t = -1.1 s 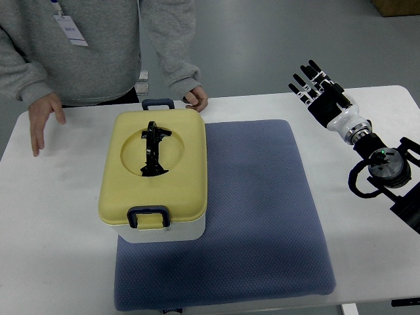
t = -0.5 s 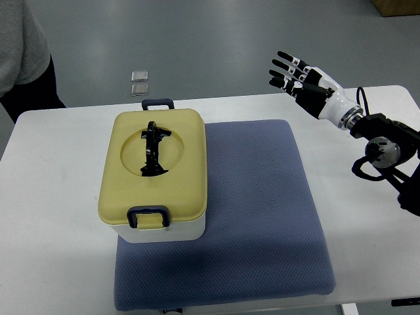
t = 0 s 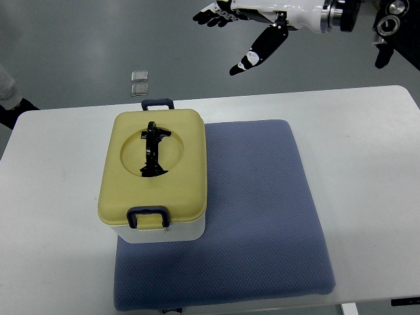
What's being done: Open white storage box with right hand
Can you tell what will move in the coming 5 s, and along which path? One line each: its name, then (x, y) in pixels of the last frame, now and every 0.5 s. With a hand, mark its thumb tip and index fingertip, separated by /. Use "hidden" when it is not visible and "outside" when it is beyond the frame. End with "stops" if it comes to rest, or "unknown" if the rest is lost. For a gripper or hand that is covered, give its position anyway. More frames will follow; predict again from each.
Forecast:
yellow lid with black handle: (154, 165) (154, 165) (154, 165) (154, 166) (152, 162) (156, 131) (225, 69) (316, 105) (311, 168) (289, 184) (274, 192)
black and white robot hand: (230, 73)/(194, 19) (178, 119)/(122, 78) (174, 147)/(119, 110) (171, 157)/(123, 128) (155, 141)/(129, 137) (157, 102)/(136, 101) (234, 34)/(214, 28) (325, 75)/(307, 70) (315, 141)/(299, 139) (299, 159)/(273, 141) (295, 170)/(254, 129)

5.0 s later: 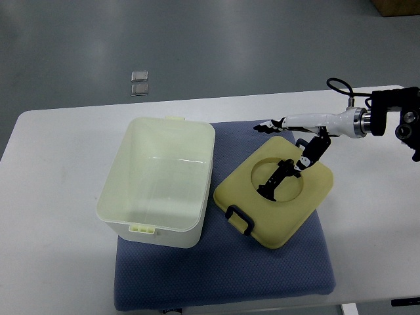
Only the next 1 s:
black and white robot hand: (295, 171)/(254, 129) (308, 75)/(286, 74) (326, 63)/(316, 42)

